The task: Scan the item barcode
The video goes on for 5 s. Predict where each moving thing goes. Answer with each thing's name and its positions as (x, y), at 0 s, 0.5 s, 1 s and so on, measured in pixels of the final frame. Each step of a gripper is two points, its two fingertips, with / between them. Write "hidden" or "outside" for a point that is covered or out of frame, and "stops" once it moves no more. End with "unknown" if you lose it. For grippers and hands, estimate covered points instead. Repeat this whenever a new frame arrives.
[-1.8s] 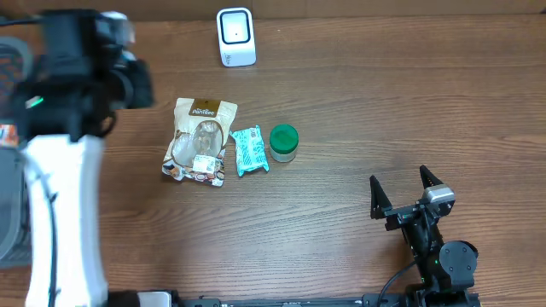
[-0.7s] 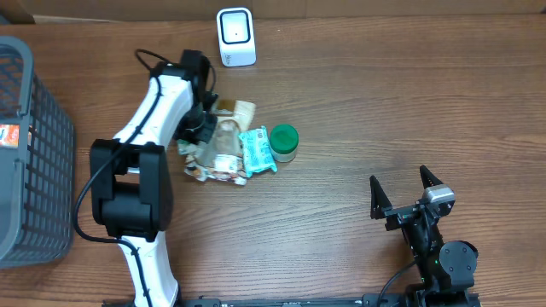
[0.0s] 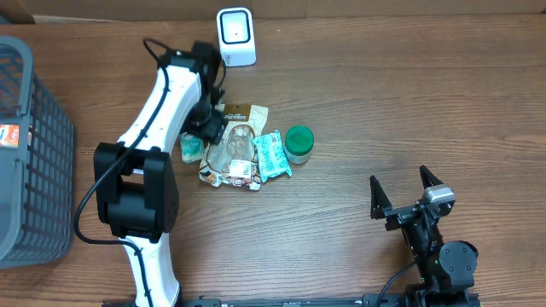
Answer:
robot's left gripper: (183, 131)/(213, 141) (150, 61)/(203, 63) (0, 87)/(47, 49) outside outside outside/(10, 123) (2, 149)/(29, 134) (13, 145)/(36, 135) (24, 141)/(25, 141) (20, 146)/(21, 146) outside

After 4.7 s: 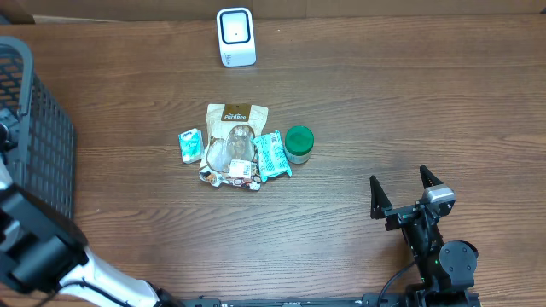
robot's left gripper: (3, 140)/(3, 140) outside (64, 94)/(64, 94) (203, 104)/(204, 104) (256, 134)/(256, 134) (272, 127)/(273, 127) (284, 111)/(284, 111) (288, 100)/(289, 101) (278, 109)/(292, 116) (266, 116)/(293, 128) (183, 71)/(232, 80)

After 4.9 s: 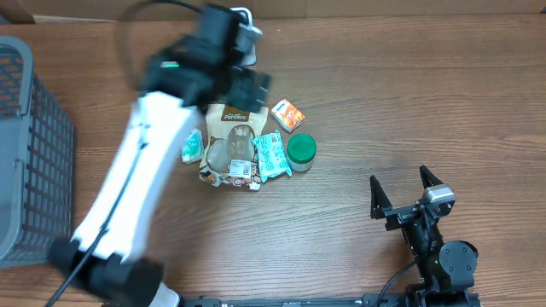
robot's left gripper: (211, 77)/(257, 89) (97, 97)/(150, 90) (71, 102)/(124, 93) (73, 107)/(121, 96) stops
robot's right gripper: (374, 179)/(418, 168) (374, 179)/(418, 168) (374, 179)/(418, 168) (374, 179)/(418, 168) (374, 179)/(418, 168) (374, 179)/(418, 168) (367, 184)/(409, 168) (370, 169)/(413, 150) (363, 141)/(404, 131) (345, 121)/(380, 119) (313, 130)/(348, 124)

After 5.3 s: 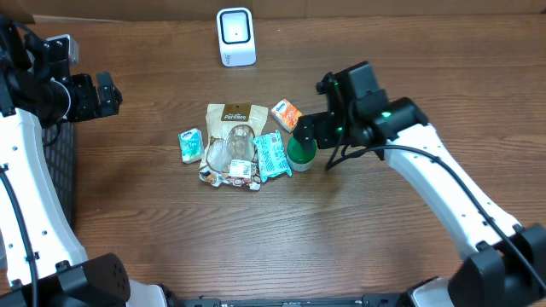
jar with green lid: (301, 153) (301, 153) (301, 153) (302, 152) (303, 152) (305, 153) (314, 165) (318, 167) (315, 165) stops
robot's right gripper: (297, 137)/(333, 128) (291, 142)/(327, 132) (280, 153)/(316, 137) (285, 151)/(321, 135) (292, 151)/(315, 140) (294, 158)/(311, 142) (307, 176)/(317, 155) (305, 169)/(317, 148) (292, 146)/(331, 132) (304, 150)/(343, 162) (298, 156)/(336, 170)

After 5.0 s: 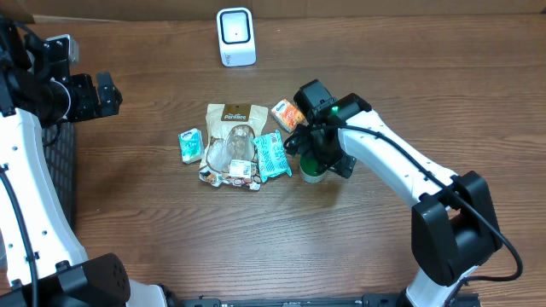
jar with green lid: (314, 164) (314, 164) (314, 165) (312, 159) (314, 156) (315, 153) stops
robot's right gripper: (298, 156)/(336, 170) (302, 159)/(332, 169) (305, 161)/(329, 167) (302, 162)/(323, 153) (307, 162)/(322, 140) (289, 144)/(324, 126) (298, 139)/(337, 147) (300, 145)/(334, 153) (308, 149)/(332, 147) (305, 158)/(324, 130) (294, 144)/(327, 134)

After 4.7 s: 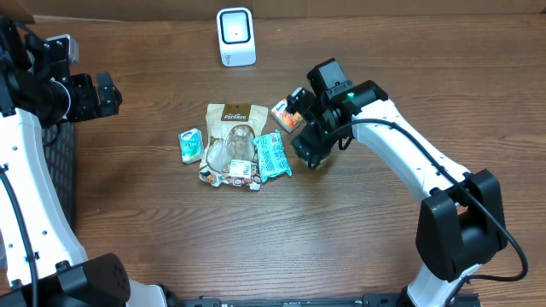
jar with green lid: (317, 149) (316, 149) (316, 150) (317, 150) (322, 154) (293, 153) (276, 124) (273, 103) (277, 110) (316, 132) (331, 147)
robot's right gripper: (299, 152)/(323, 126) (296, 145)/(329, 140) (304, 147)/(334, 143) (304, 145)/(332, 141) (309, 147)/(331, 143) (284, 144)/(301, 135) (264, 124)/(266, 113) (281, 88)/(281, 82) (275, 101)/(290, 96) (311, 118)/(332, 110) (319, 142)/(339, 133)

